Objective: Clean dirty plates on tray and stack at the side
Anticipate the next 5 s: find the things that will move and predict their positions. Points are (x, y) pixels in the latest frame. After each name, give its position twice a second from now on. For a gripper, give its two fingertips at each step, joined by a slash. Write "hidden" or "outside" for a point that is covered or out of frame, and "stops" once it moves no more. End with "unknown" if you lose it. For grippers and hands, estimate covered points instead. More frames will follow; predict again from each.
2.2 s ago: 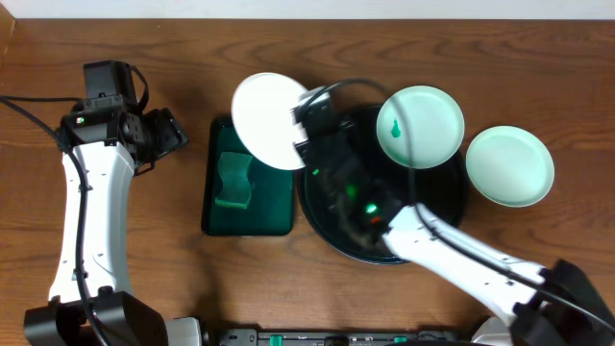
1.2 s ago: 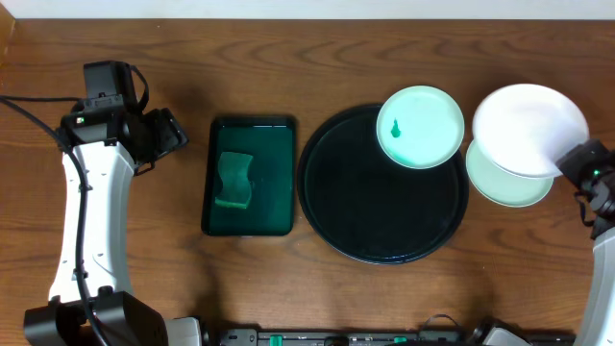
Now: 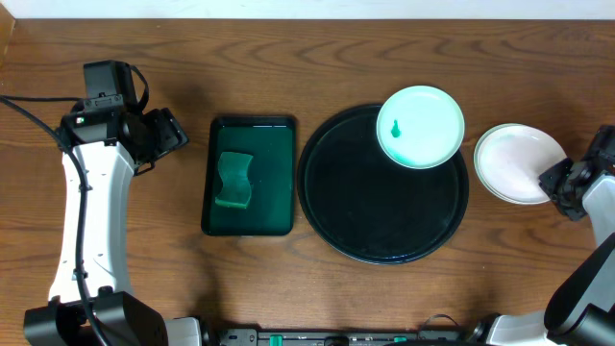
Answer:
mint green plate: (420, 127) (420, 127) (420, 127) (419, 130) (418, 134) (414, 140) (398, 156) (383, 171) (376, 177) stops
robot's right gripper: (550, 184)/(561, 198) (493, 120)/(522, 127) (457, 117)/(479, 112) (452, 124)/(469, 120) (453, 129)/(463, 126) (459, 122)/(459, 122) (439, 149)/(439, 149) (425, 181)/(425, 181) (411, 185)/(415, 186) (398, 154)/(419, 155) (409, 154)/(418, 154)

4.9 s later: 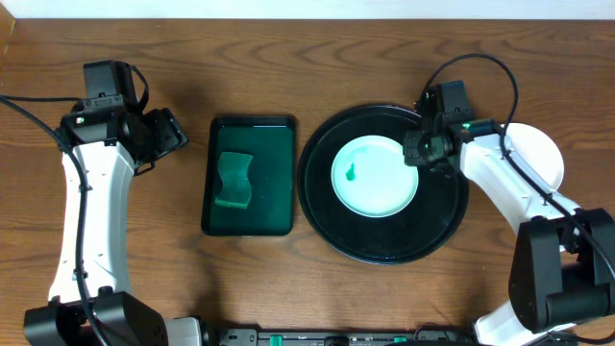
robot's left gripper: (138, 154)/(174, 135) (138, 154)/(174, 135) (138, 154)/(174, 135) (138, 154)/(174, 135) (139, 155)/(174, 135) (138, 154)/(174, 135) (138, 153)/(174, 133) (172, 156)/(201, 141) (225, 168)/(245, 164) (226, 173)/(242, 170) (225, 177)/(241, 174)
robot's right gripper: (408, 151)/(420, 151) (412, 165)/(417, 165) (415, 169)/(416, 169) stops

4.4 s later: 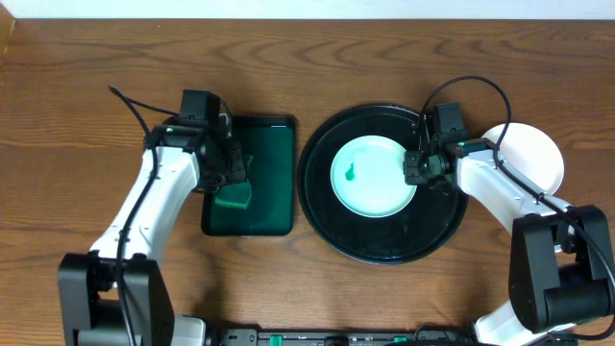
green sponge: (234, 180) (234, 180) (234, 180) (234, 180) (235, 180) (237, 176) (237, 174) (237, 176) (237, 177) (236, 172) (234, 161)
robot's left gripper: (226, 174)/(242, 171) (224, 176)/(240, 173) (227, 177)/(242, 174) (227, 178)/(240, 176) (234, 180)/(236, 179) (235, 169)/(237, 169) (239, 169)/(241, 169) (236, 170)/(238, 170) stops
robot's right gripper: (414, 170)/(416, 170) (414, 170)/(416, 170) (411, 170)/(419, 170) (411, 170)/(419, 170) (413, 170)/(416, 170) (415, 172)/(415, 172) (422, 174)/(422, 174) (411, 180)/(432, 179) (418, 177)/(428, 177) (415, 176)/(419, 177) (416, 176)/(416, 176)

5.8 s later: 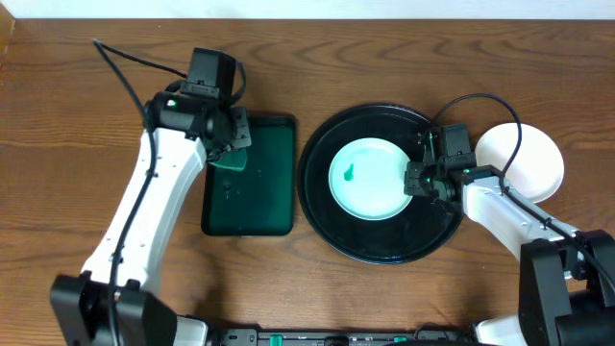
green sponge: (231, 143) (233, 148) (236, 150) (235, 146) (234, 142) (233, 137) (287, 150) (338, 168) (341, 171) stops
robot's left gripper: (226, 135)/(228, 135) (229, 140)/(231, 139) (234, 140)/(236, 140) (234, 141)/(236, 141) (235, 140)/(237, 140) (229, 127)/(231, 127) (290, 140)/(292, 140) (341, 164)/(343, 164) (340, 163)/(342, 163) (337, 165)/(339, 165) (343, 170)/(345, 170)
robot's right gripper: (413, 177)/(413, 177) (408, 177)/(416, 177) (411, 177)/(411, 177) (411, 177)/(411, 177) (409, 176)/(409, 176) (404, 176)/(404, 176) stops

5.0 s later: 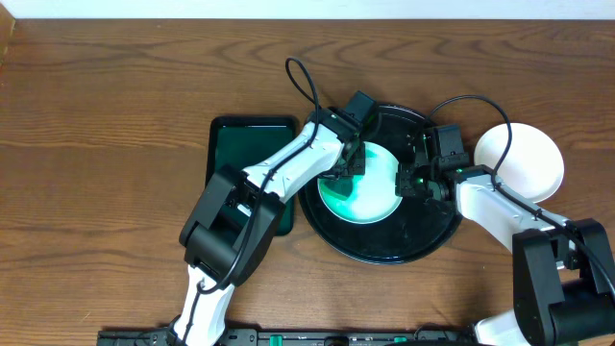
green sponge: (343, 174) (351, 172) (353, 159) (343, 169) (345, 176) (366, 193) (355, 156) (343, 167) (352, 181) (356, 174) (298, 152)
robot's left gripper: (343, 170)/(345, 170) (366, 178)/(368, 178) (358, 149)/(360, 149) (336, 164)/(338, 164) (348, 173)/(350, 173) (371, 189)/(373, 189) (355, 148)/(357, 148) (342, 161)/(344, 161) (351, 177)/(353, 177) (365, 161)/(367, 161) (290, 145)/(292, 145)

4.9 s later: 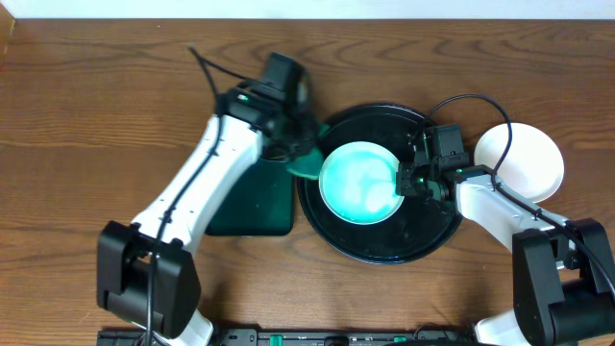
mint green plate: (361, 183) (361, 183) (361, 183) (361, 183) (361, 183) (362, 183) (363, 182) (363, 175) (358, 159) (345, 148) (295, 152)
green sponge: (307, 151) (235, 161) (232, 181) stops
robot's left gripper: (302, 144)/(304, 144) (234, 154)/(236, 154) (226, 174)/(238, 173) (207, 146)/(230, 139) (142, 147)/(174, 125) stops
robot's right gripper: (401, 177)/(401, 177) (401, 177)/(401, 177) (401, 177)/(401, 177) (395, 176)/(406, 177) (398, 174)/(402, 174) (401, 172)/(401, 172) (406, 177)/(406, 177) (404, 171)/(404, 171) (403, 156)/(403, 156) (392, 143)/(392, 143) (335, 143)/(335, 143)

